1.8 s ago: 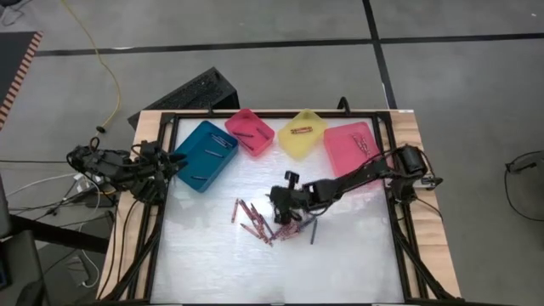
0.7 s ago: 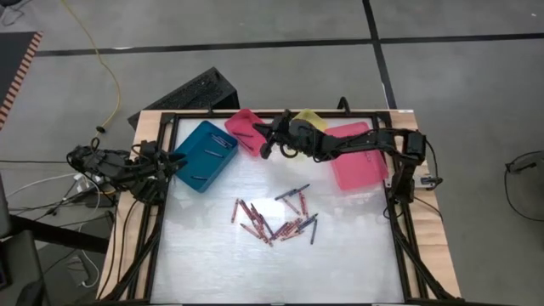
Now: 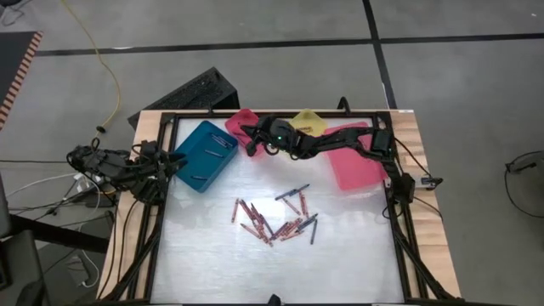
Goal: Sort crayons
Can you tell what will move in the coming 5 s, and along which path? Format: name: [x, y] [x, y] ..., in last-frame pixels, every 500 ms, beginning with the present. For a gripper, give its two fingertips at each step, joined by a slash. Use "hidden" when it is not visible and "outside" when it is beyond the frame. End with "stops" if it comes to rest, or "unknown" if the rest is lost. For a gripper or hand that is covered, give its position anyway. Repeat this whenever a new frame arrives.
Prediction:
blue crayon: [286, 195] [286, 195] [286, 195] [286, 195] [286, 195] hidden hidden [254, 185] [233, 166] [229, 159] [220, 158]
robot's right gripper: [244, 126]/[244, 126] [247, 125]/[250, 122] [253, 131]/[256, 126] [288, 167]/[289, 161] [286, 194]/[285, 189] [284, 197]/[284, 192] [282, 193]/[282, 193] [254, 184]/[254, 184] [228, 161]/[228, 161] [226, 158]/[226, 158] [225, 142]/[225, 142]

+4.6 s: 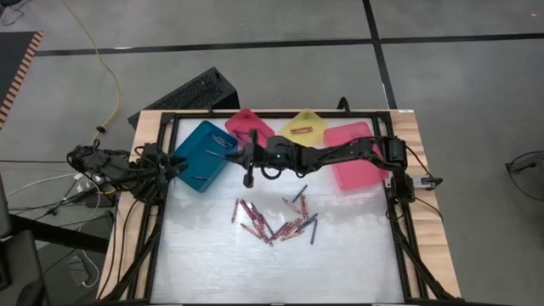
blue crayon: [228, 157] [218, 158] [208, 158] [203, 161] [206, 168] [207, 170] [206, 173] stops
robot's right gripper: [226, 155]/[226, 155] [220, 143]/[220, 143] [198, 150]/[198, 150] [196, 153]/[196, 153] [203, 152]/[203, 150] [207, 150]/[208, 145] [255, 141]/[255, 135] [300, 153]/[300, 146] [325, 167]/[326, 159] [327, 187]/[328, 179] [301, 204]/[302, 197]

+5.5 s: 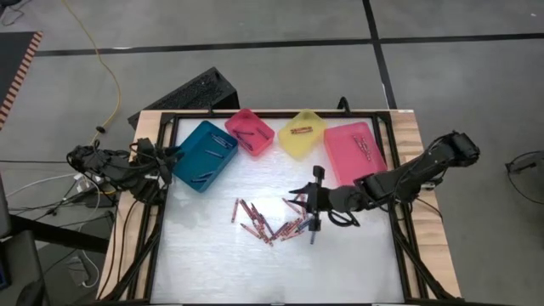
blue crayon: [299, 194] [299, 194] hidden [299, 194] [299, 194] hidden hidden hidden [261, 178] [244, 158] [225, 152]
blue crayon: [314, 232] [314, 232] [314, 232] [314, 232] [314, 232] [314, 232] [314, 232] [321, 234] [329, 237] [336, 239] [340, 240]
robot's right gripper: [289, 199]/[290, 192] [290, 203]/[291, 196] [295, 204]/[296, 198] [298, 193]/[298, 187] [297, 195]/[297, 190] [298, 199]/[297, 193] [297, 200]/[297, 196] [291, 192]/[291, 191] [253, 175]/[254, 174] [238, 150]/[238, 150] [224, 150]/[224, 149]

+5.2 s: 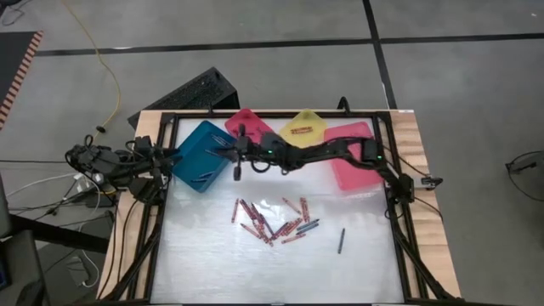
blue crayon: [218, 152] [206, 147] [206, 155] stops
robot's right gripper: [215, 148]/[215, 147] [202, 141]/[202, 141] [202, 138]/[204, 133] [238, 140]/[239, 133] [288, 190]/[289, 182] [320, 224]/[322, 217] [347, 221]/[353, 217] [351, 230]/[358, 227] [350, 232]/[357, 231] [347, 231]/[354, 230] [346, 234]/[352, 233]

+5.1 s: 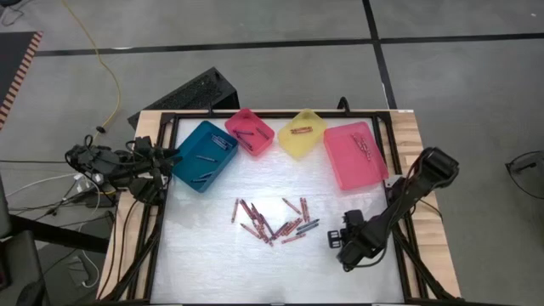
blue crayon: hidden hidden hidden [288, 201] [243, 153] [215, 149] [217, 145] stops
robot's right gripper: [345, 235]/[352, 234] [346, 238]/[349, 238] [339, 228]/[339, 228] [291, 191]/[291, 191] [242, 145]/[242, 145] [213, 140]/[213, 140] [213, 140]/[215, 138] [226, 143]/[229, 139] [273, 158]/[275, 152] [293, 204]/[295, 198] [272, 210]/[273, 204]

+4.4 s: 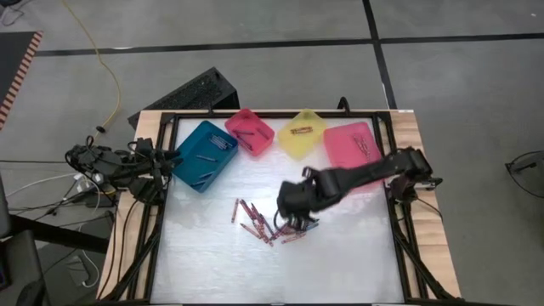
robot's right gripper: [295, 199]/[297, 192] [274, 211]/[275, 205] [274, 210]/[276, 205] [290, 198]/[293, 193] [292, 204]/[294, 199] [286, 207]/[287, 202] [281, 219]/[282, 213] [281, 221]/[281, 215] [282, 211]/[282, 211] [304, 167]/[304, 167] [349, 135]/[349, 134]

